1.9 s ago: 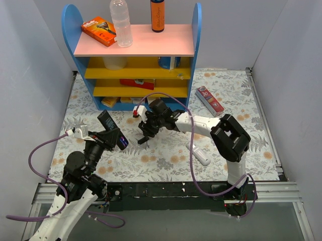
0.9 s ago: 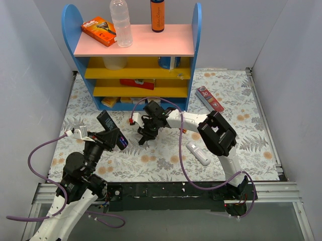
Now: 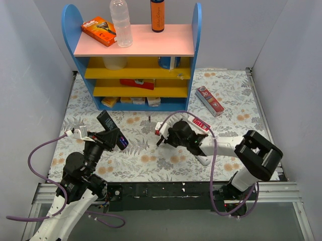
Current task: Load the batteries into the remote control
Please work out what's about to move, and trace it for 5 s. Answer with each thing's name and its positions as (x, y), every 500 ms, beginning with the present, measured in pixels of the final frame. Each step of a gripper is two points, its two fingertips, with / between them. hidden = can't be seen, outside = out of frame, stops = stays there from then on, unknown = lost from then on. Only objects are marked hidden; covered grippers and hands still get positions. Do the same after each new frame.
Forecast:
black remote control: (113, 130) (112, 130) (112, 130) (111, 130) (111, 131) (111, 131) (111, 131) (117, 130) (122, 129) (126, 128) (128, 128)
black battery cover: (160, 141) (161, 153) (162, 161) hidden hidden hidden (165, 163) hidden hidden (143, 135) (143, 135)
robot's left gripper: (116, 127)/(117, 127) (116, 127)/(117, 127) (114, 127)/(116, 128) (114, 128)/(116, 128) (115, 128)/(116, 128) (115, 128)/(116, 128) (115, 128)/(116, 128) (119, 127)/(121, 127) (125, 125)/(126, 125) (132, 125)/(132, 124) (132, 124)/(132, 123)
robot's right gripper: (165, 138)/(165, 138) (168, 147)/(168, 147) (168, 164)/(169, 160) (161, 174)/(163, 162) (157, 164)/(161, 153) (159, 167)/(162, 157) (158, 165)/(159, 158) (157, 159)/(159, 155) (146, 132)/(149, 128) (139, 134)/(142, 130) (140, 133)/(142, 128)

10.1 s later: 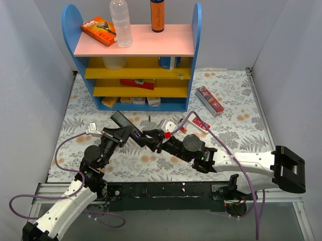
robot's right gripper: (139, 136)/(142, 132) (139, 136)/(142, 132) (139, 136)/(142, 132) (139, 136)/(142, 131) (139, 135)/(142, 131) (138, 136)/(141, 132) (138, 138)/(142, 132) (137, 140)/(143, 132) (137, 134)/(146, 123) (137, 137)/(143, 129) (139, 137)/(141, 134)

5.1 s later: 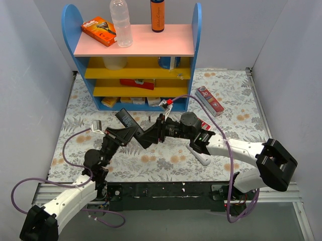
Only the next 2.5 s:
black remote control: (134, 129) (141, 130) (153, 138) (157, 144) (154, 146) (154, 146)
black battery cover: (142, 139) (147, 141) (156, 147) (159, 153) stops
robot's left gripper: (138, 126)/(138, 125) (144, 128)/(144, 127) (156, 136)/(157, 135) (157, 142)/(164, 134) (131, 123)/(142, 114) (89, 112)/(103, 103)
robot's right gripper: (140, 136)/(142, 134) (152, 131)/(160, 123) (177, 130)/(189, 124) (189, 129)/(203, 124) (207, 126)/(224, 125) (217, 123)/(235, 122)

